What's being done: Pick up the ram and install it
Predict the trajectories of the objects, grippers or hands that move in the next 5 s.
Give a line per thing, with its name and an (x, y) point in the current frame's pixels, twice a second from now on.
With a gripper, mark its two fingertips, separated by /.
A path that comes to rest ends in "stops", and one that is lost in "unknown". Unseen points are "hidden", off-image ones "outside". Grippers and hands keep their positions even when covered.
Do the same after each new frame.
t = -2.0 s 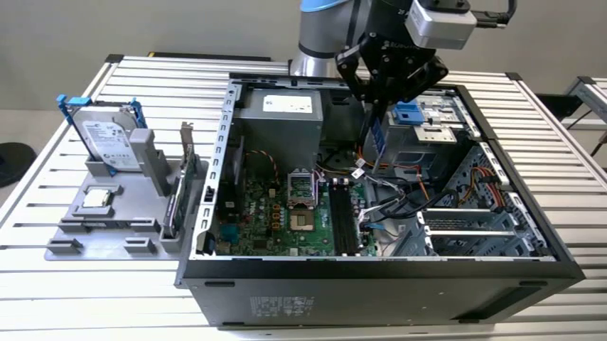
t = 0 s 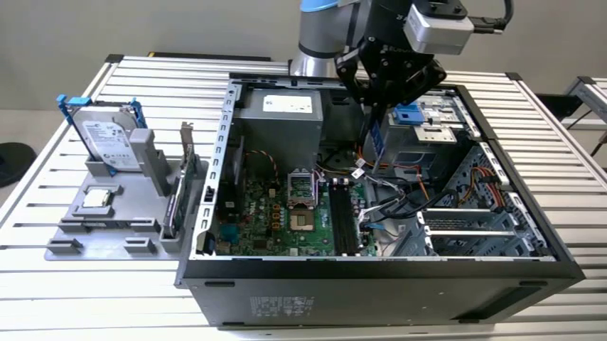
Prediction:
blue RAM stick: (377, 137) (377, 138) (377, 139) (376, 140) (376, 140) (376, 140) (376, 141) (375, 143) (373, 145) (372, 148) (371, 151)
gripper: (371, 124)/(371, 124) (371, 125)/(371, 125) (370, 126)/(370, 126) (370, 126)/(370, 126) (370, 127)/(370, 127) (370, 127)/(370, 127) (370, 127)/(370, 127) (369, 128)/(369, 128) (369, 130)/(369, 130) (368, 132)/(368, 132) (366, 136)/(366, 136)

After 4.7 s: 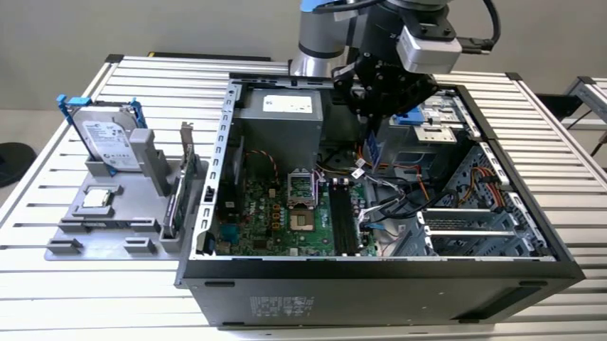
blue RAM stick: (372, 149) (370, 152) (368, 156) (366, 159) (365, 162) (363, 165) (362, 169) (361, 170) (361, 173) (360, 176) (358, 178)
gripper: (367, 133)/(367, 133) (365, 137)/(365, 137) (363, 141)/(363, 141) (361, 146)/(361, 146) (359, 149)/(359, 149) (358, 152)/(358, 152) (357, 154)/(357, 154) (357, 156)/(357, 156) (356, 159)/(356, 159) (355, 161)/(355, 161) (354, 164)/(354, 164)

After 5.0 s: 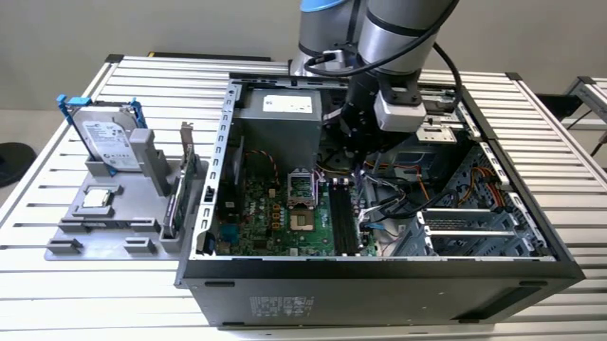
blue RAM stick: (358, 178) (358, 181) (357, 184) (357, 189) (358, 194) (358, 199) (358, 204) (358, 206) (357, 208) (356, 211) (356, 214)
gripper: (354, 164)/(354, 164) (354, 167)/(354, 167) (354, 172)/(354, 172) (356, 180)/(356, 180) (357, 186)/(357, 186) (357, 187)/(357, 187) (357, 192)/(357, 192) (357, 195)/(357, 195) (356, 197)/(356, 197) stops

